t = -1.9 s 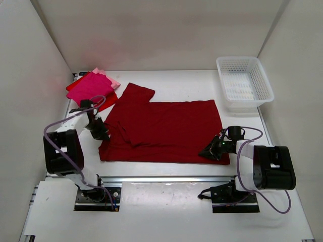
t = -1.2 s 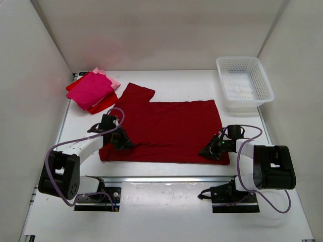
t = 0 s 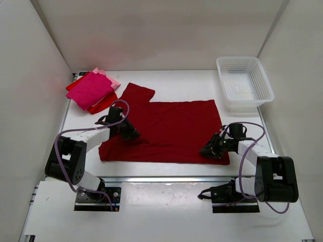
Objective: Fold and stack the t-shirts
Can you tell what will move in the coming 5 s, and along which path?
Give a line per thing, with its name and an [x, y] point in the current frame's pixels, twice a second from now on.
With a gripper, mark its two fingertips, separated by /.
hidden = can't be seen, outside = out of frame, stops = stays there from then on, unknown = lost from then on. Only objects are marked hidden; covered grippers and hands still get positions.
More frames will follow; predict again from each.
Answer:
robot's left gripper: [139, 135]/[140, 134] [141, 130]/[147, 126] [130, 118]/[130, 118] [130, 139]/[130, 139] [138, 129]/[139, 129] [138, 122]/[139, 122] [143, 129]/[144, 129] [138, 122]/[144, 117] [135, 66]/[135, 65] [125, 86]/[131, 82] [123, 84]/[129, 81]
robot's right gripper: [199, 152]/[200, 154] [199, 153]/[200, 154] [197, 154]/[198, 155] [196, 152]/[197, 153] [199, 150]/[200, 151] [198, 150]/[199, 151] [196, 151]/[197, 151] [196, 151]/[197, 152] [196, 156]/[196, 156] [193, 149]/[193, 149] [192, 148]/[192, 148]

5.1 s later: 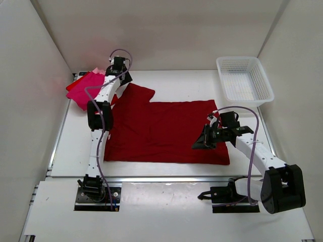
robot's left gripper: [124, 85]/[130, 82] [128, 86]/[131, 84] [129, 80]/[129, 80] [124, 86]/[132, 83] [132, 84]/[135, 83] [134, 83]/[134, 83] [131, 85]/[131, 85] stops
robot's right gripper: [192, 148]/[192, 148] [192, 146]/[192, 146] [192, 143]/[192, 144] [192, 140]/[192, 141] [193, 143]/[193, 143] [194, 141]/[194, 142] [205, 120]/[206, 121] [211, 92]/[213, 93] [212, 97]/[215, 98] [214, 99]/[218, 100] [211, 100]/[213, 100]

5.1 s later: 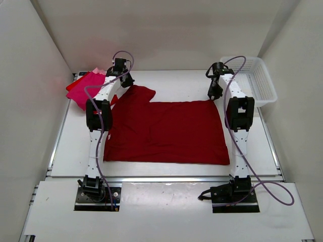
dark red t-shirt: [163, 129] [163, 129] [163, 129] [163, 130] [164, 132] [164, 132] [164, 132] [164, 132] [163, 135] [163, 136] [164, 140]
robot's left gripper: [132, 85]/[132, 85] [132, 83]/[132, 83] [127, 88]/[127, 88] [121, 91]/[121, 91] [125, 91]/[125, 91] [127, 91]/[128, 91] [128, 91]/[128, 91] [128, 91]/[128, 91] [126, 96]/[126, 96] [121, 101]/[121, 101] [112, 116]/[112, 116]
robot's right gripper: [212, 100]/[213, 100] [213, 97]/[213, 97] [215, 117]/[215, 117] [217, 115]/[217, 115] [210, 102]/[213, 103] [214, 98]/[216, 99] [212, 101]/[214, 101] [213, 100]/[213, 100] [221, 116]/[221, 116] [221, 119]/[221, 119] [223, 123]/[223, 123]

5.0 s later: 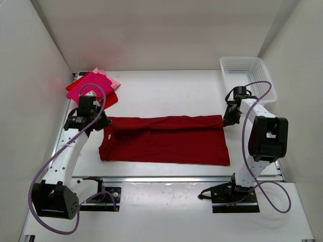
robot's left gripper: [110, 121]/[111, 121] [110, 134]/[110, 134] [108, 143]/[111, 141] [112, 126]/[116, 124] [117, 127]/[120, 125] [115, 128]/[118, 126] [117, 129]/[119, 127] [117, 130]/[119, 128] [116, 127]/[118, 126] [114, 126]/[116, 125] [124, 137]/[126, 136]
robot's right gripper: [224, 125]/[224, 125] [225, 127]/[225, 127] [225, 131]/[225, 131] [211, 119]/[211, 119] [143, 121]/[144, 121] [133, 124]/[137, 123] [130, 134]/[131, 133] [131, 136]/[131, 136] [141, 149]/[142, 149] [147, 150]/[147, 150] [152, 145]/[152, 145]

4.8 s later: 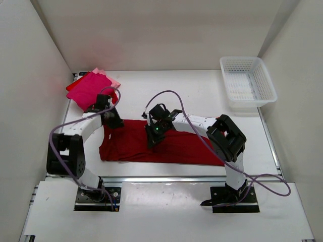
dark red t-shirt: [165, 141] [165, 141] [165, 141] [165, 141] [165, 141] [165, 141] [165, 141] [165, 136] [178, 127] [190, 123] [190, 122]
robot's left gripper: [122, 126]/[124, 125] [118, 144]/[120, 143] [135, 148]/[136, 148] [130, 162]/[131, 161] [130, 158]/[131, 157] [129, 123]/[130, 123] [124, 120]/[125, 119] [124, 117]/[125, 116] [133, 119]/[134, 118] [163, 155]/[169, 153] [191, 164]/[196, 161]
robot's right gripper: [149, 148]/[149, 148] [154, 144]/[154, 144] [146, 122]/[146, 122] [146, 149]/[146, 149] [157, 152]/[157, 152] [142, 121]/[143, 121] [138, 116]/[143, 116] [126, 132]/[127, 132] [161, 98]/[163, 98] [189, 67]/[200, 70] [198, 82]/[212, 85]

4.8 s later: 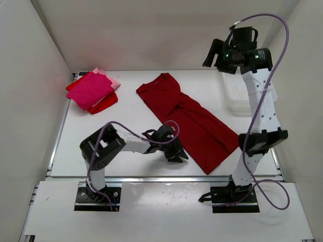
dark red t-shirt: [190, 123] [190, 122] [171, 125] [170, 125] [170, 125] [169, 123] [168, 120] [168, 120] [168, 120] [168, 121] [169, 117]
robot's left gripper: [181, 161]/[187, 158] [204, 160]/[204, 160] [145, 156]/[156, 147] [139, 130]/[139, 130] [146, 102]/[148, 100] [145, 90]/[156, 81] [144, 94]/[144, 94] [131, 141]/[135, 138] [136, 162]/[142, 157] [142, 164]/[143, 164] [142, 166]/[142, 166]
robot's right gripper: [203, 67]/[217, 71] [208, 99]/[220, 104] [199, 127]/[210, 130] [199, 136]/[199, 136] [196, 143]/[196, 143] [194, 147]/[199, 149] [191, 161]/[196, 163] [192, 158]/[197, 160] [190, 162]/[194, 164] [192, 164]/[192, 164] [193, 164]/[193, 164]

